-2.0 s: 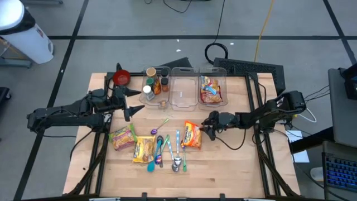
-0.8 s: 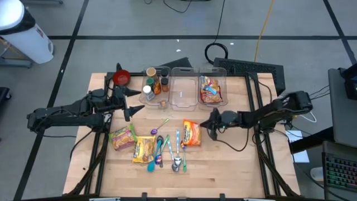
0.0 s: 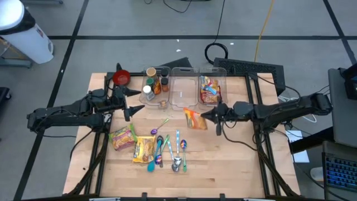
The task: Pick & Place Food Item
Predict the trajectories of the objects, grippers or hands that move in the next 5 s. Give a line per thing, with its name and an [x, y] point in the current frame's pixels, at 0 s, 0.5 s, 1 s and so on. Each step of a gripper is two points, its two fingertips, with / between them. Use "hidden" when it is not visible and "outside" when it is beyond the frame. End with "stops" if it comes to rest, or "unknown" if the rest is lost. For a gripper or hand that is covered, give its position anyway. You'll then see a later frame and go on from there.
orange noodle packet: [195, 119] [195, 99] [206, 80] [214, 74] [216, 75] [216, 79] stops
robot's left gripper: [142, 92]/[145, 105] [142, 92]/[145, 105] [142, 92]/[145, 105] [142, 92]/[145, 105] [142, 92]/[145, 105] [142, 92]/[145, 105] [142, 92]/[145, 105] [143, 93]/[147, 106] [140, 93]/[144, 106] [130, 112]/[136, 122] [124, 120]/[132, 128]
robot's right gripper: [201, 115]/[201, 115] [202, 93]/[202, 93] [212, 73]/[212, 73] [219, 69]/[219, 69] [221, 73]/[221, 73] [213, 83]/[213, 83] [213, 87]/[214, 86] [208, 88]/[212, 83] [204, 107]/[204, 99] [203, 112]/[203, 104] [203, 112]/[202, 104]

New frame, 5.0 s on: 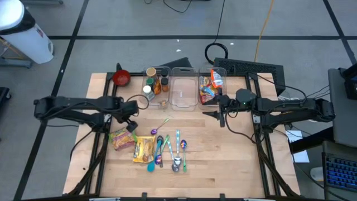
green and pink noodle packet: [123, 137] [123, 138] [123, 139] [122, 140] [123, 140] [133, 119] [158, 111] [173, 102] [178, 100] stops
robot's left gripper: [124, 120]/[132, 128] [121, 124]/[130, 133] [123, 126]/[128, 132] [127, 129]/[129, 131] [127, 128]/[127, 128] [138, 114]/[138, 114] [159, 100]/[159, 100] [172, 92]/[172, 92] [177, 89]/[177, 89] stops
robot's right gripper: [203, 112]/[202, 104] [203, 111]/[202, 104] [203, 111]/[202, 104] [203, 111]/[202, 104] [203, 111]/[202, 104] [203, 111]/[202, 104] [203, 111]/[202, 104] [203, 111]/[202, 103] [195, 108]/[196, 100] [189, 111]/[190, 102] [184, 114]/[187, 101]

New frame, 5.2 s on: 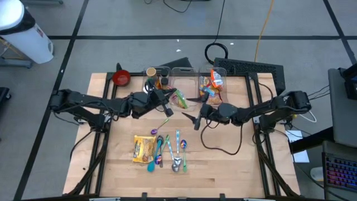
green and pink noodle packet: [177, 99] [177, 98] [176, 98] [176, 102] [184, 107] [197, 101] [210, 90] stops
robot's left gripper: [176, 89]/[176, 89] [176, 89]/[176, 89] [178, 92]/[178, 92] [179, 95]/[179, 95] [163, 98]/[164, 105] [146, 107]/[146, 116] [141, 110]/[140, 119] stops
robot's right gripper: [182, 112]/[186, 99] [182, 109]/[185, 100] [184, 104]/[185, 100] [185, 102]/[185, 102] [191, 102]/[191, 102] [205, 96]/[205, 96] [218, 85]/[218, 85] [215, 90]/[215, 90] [215, 97]/[215, 97] [221, 86]/[221, 86] [221, 88]/[225, 85]

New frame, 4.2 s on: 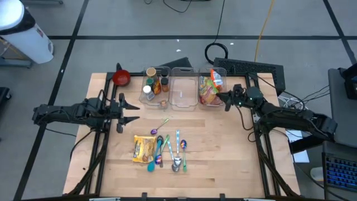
robot's left gripper: [141, 109]/[140, 117] [141, 109]/[140, 117] [141, 109]/[140, 117] [141, 109]/[140, 117] [141, 109]/[140, 117] [141, 109]/[140, 117] [147, 121]/[146, 128] [150, 135]/[149, 142] [152, 139]/[151, 148] [150, 142]/[150, 150] [149, 148]/[149, 148]
robot's right gripper: [216, 92]/[216, 92] [223, 86]/[223, 86] [221, 85]/[226, 80] [217, 91]/[221, 86] [214, 93]/[217, 90] [214, 90]/[216, 87] [210, 95]/[212, 90] stops

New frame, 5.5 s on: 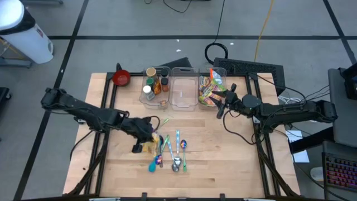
yellow noodle packet: [150, 142] [158, 129] [163, 125] [169, 122] [171, 122] [172, 122] [173, 122] [179, 116] [192, 99] [206, 83] [210, 76]
robot's left gripper: [154, 142]/[154, 142] [163, 129]/[163, 130] [168, 117]/[168, 117] [174, 120]/[174, 121] [176, 123]/[176, 123] [177, 123]/[177, 123] [177, 120]/[177, 124] [173, 114]/[173, 127] [156, 112]/[154, 125] [154, 101]/[154, 115] [154, 99]/[155, 112]
robot's right gripper: [209, 96]/[212, 91] [208, 98]/[210, 94] [200, 108]/[200, 102] [183, 115]/[185, 104] [178, 120]/[179, 111] [179, 120]/[179, 117] [179, 118]/[179, 118] [182, 117]/[182, 117] [195, 95]/[195, 95] [215, 65]/[215, 65] [213, 76]/[213, 76]

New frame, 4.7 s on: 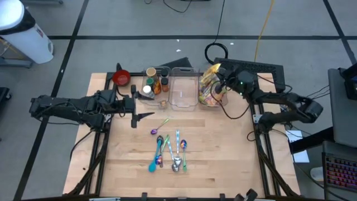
small purple iridescent spoon: [160, 127] [160, 127] [160, 127] [160, 127] [160, 127] [160, 127] [160, 127] [160, 127] [159, 129] [161, 126] [165, 119]
robot's left gripper: [154, 99]/[155, 113] [154, 99]/[155, 113] [157, 100]/[157, 113] [161, 107]/[162, 118] [159, 120]/[161, 130] [158, 122]/[160, 131] [156, 125]/[158, 132] [156, 130]/[156, 132] [156, 132]/[156, 132] [158, 129]/[158, 129] [168, 116]/[168, 116]
robot's right gripper: [215, 71]/[215, 71] [214, 78]/[214, 78] [213, 76]/[217, 73] [207, 98]/[208, 91] stops

